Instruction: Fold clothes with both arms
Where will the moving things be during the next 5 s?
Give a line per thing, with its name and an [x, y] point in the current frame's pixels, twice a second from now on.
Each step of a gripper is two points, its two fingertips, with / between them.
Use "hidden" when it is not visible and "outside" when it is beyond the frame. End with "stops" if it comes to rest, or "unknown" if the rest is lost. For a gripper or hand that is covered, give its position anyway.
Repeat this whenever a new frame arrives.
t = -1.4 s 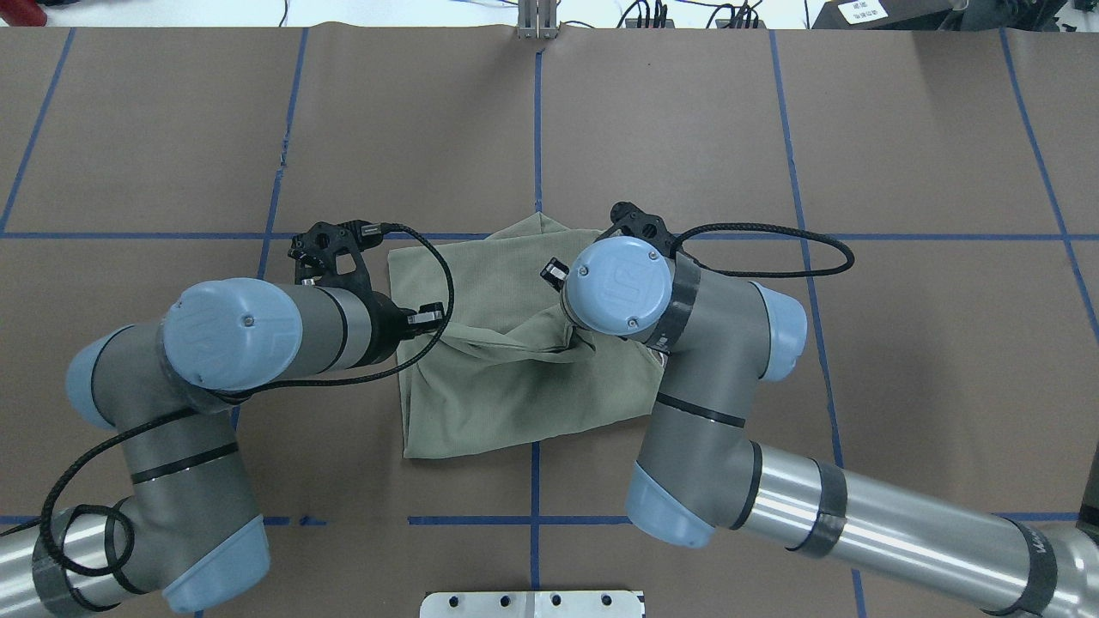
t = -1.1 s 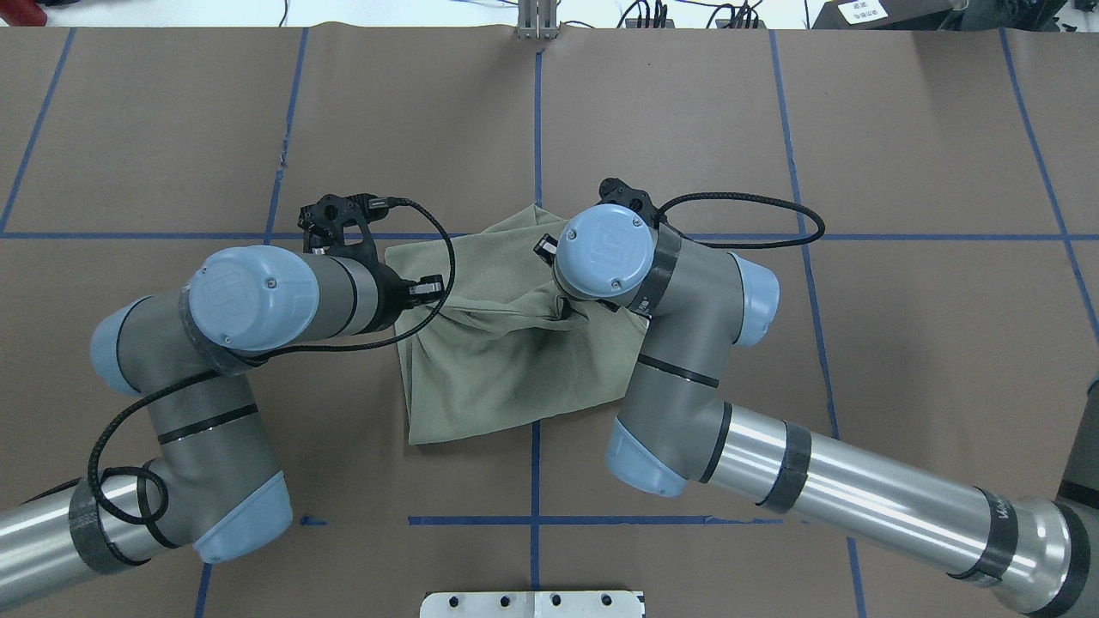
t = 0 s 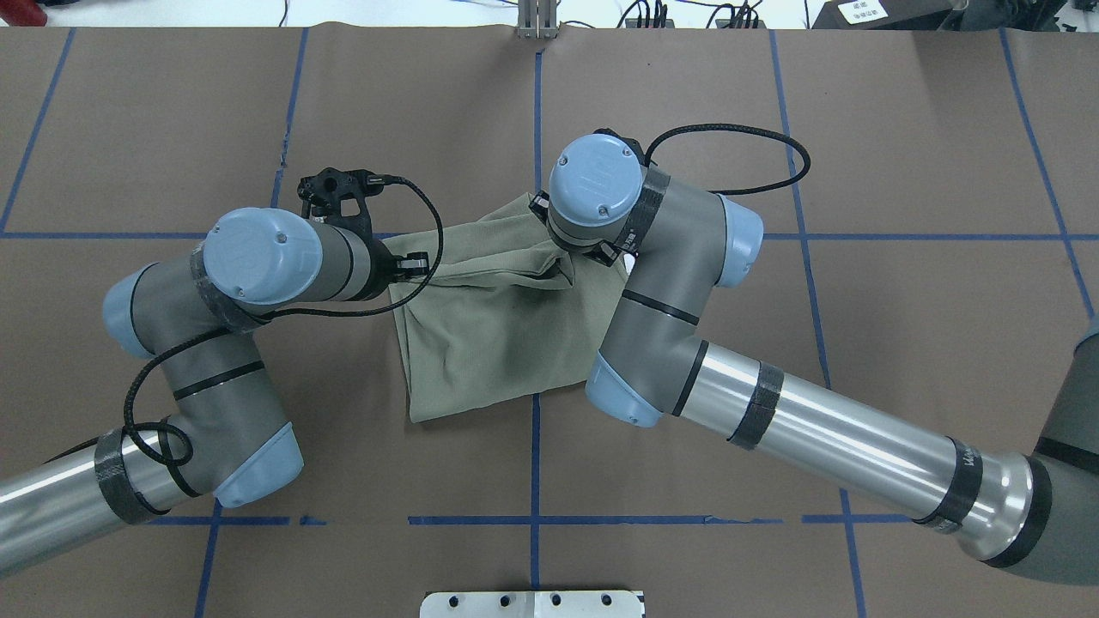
robot's left gripper: [405, 272]/[406, 272] [394, 270]/[420, 268] [347, 240]/[407, 241] stops
robot's right gripper: [569, 240]/[572, 242] [566, 228]/[592, 242] [526, 226]/[588, 249] [525, 305]/[589, 309] [543, 288]/[603, 288] [568, 223]/[625, 225] [605, 142]/[663, 147] [540, 169]/[597, 190] [527, 202]/[571, 225] [537, 209]/[556, 219] [555, 200]/[556, 200]

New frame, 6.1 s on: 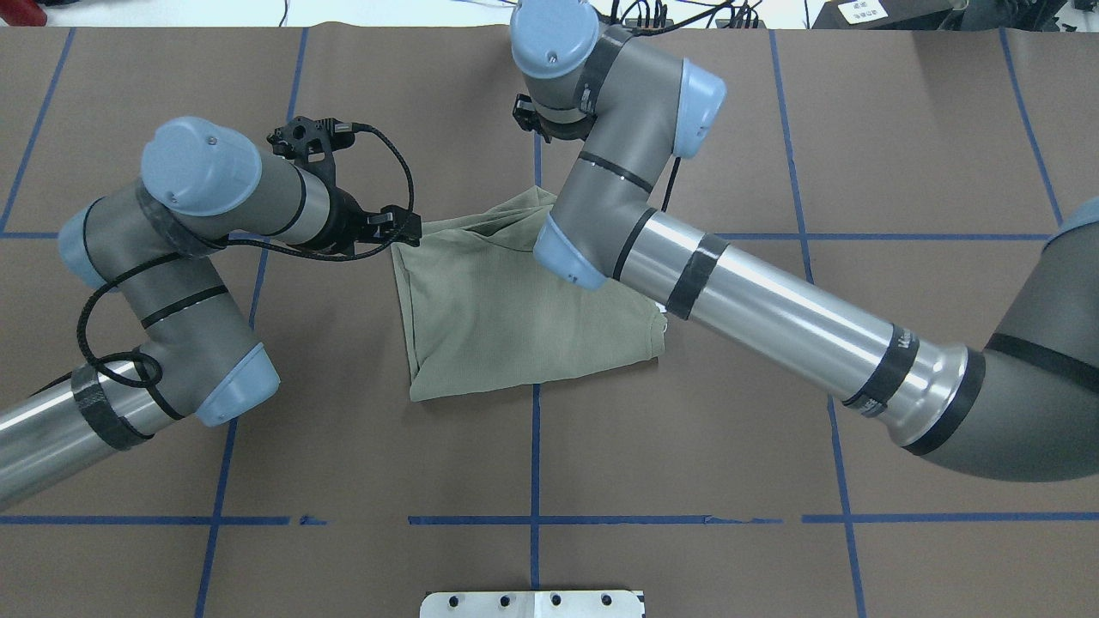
olive green shirt: [524, 299] [524, 299] [524, 299] [524, 299] [524, 299] [523, 298] [503, 285] [482, 271] stops
robot's left gripper: [357, 247]/[416, 240] [393, 250]/[433, 234] [405, 254]/[437, 241] [410, 259]/[439, 248] [421, 257]/[429, 254] [409, 248]/[410, 248] [385, 232]/[386, 232] [387, 193]/[387, 192] [376, 171]/[384, 171] [234, 110]/[286, 123] outside/[41, 81]
robot's right gripper: [555, 141]/[595, 150] [564, 102]/[627, 115] [566, 102]/[629, 115] [566, 102]/[629, 115] [566, 102]/[628, 115] [569, 104]/[632, 117] [573, 106]/[636, 119] [575, 106]/[638, 119] [595, 114]/[658, 120] [712, 97]/[777, 87] [962, 92]/[1028, 66]

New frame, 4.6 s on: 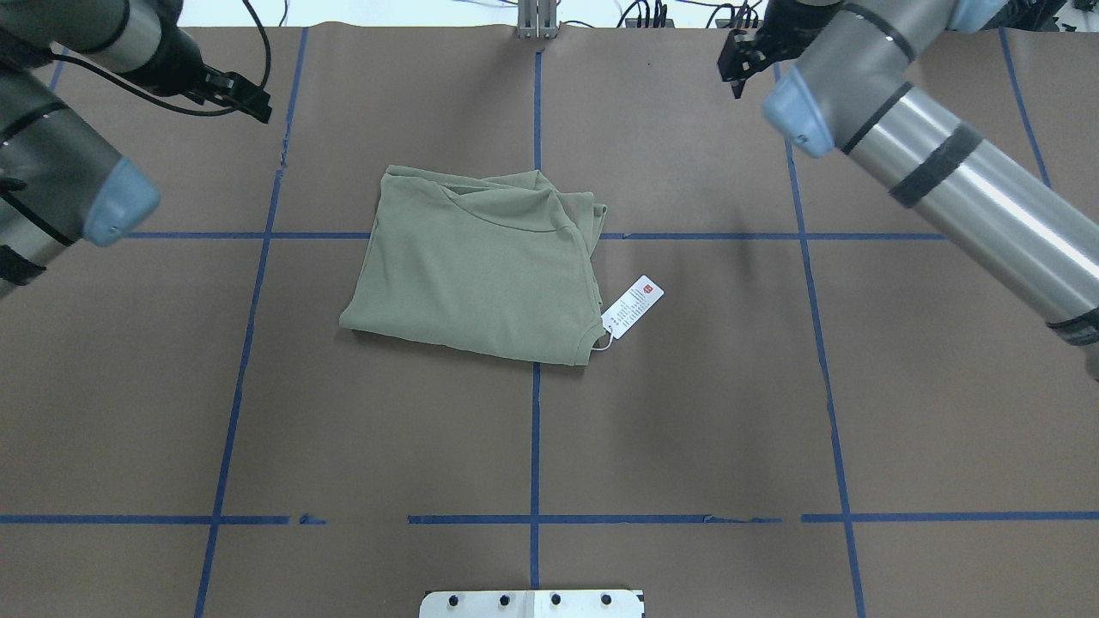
robot's left gripper: [211, 100]/[266, 117] outside/[11, 79] outside outside outside outside outside outside stops
robot's right gripper: [735, 95]/[800, 83] [989, 96]/[1055, 68] outside outside stops

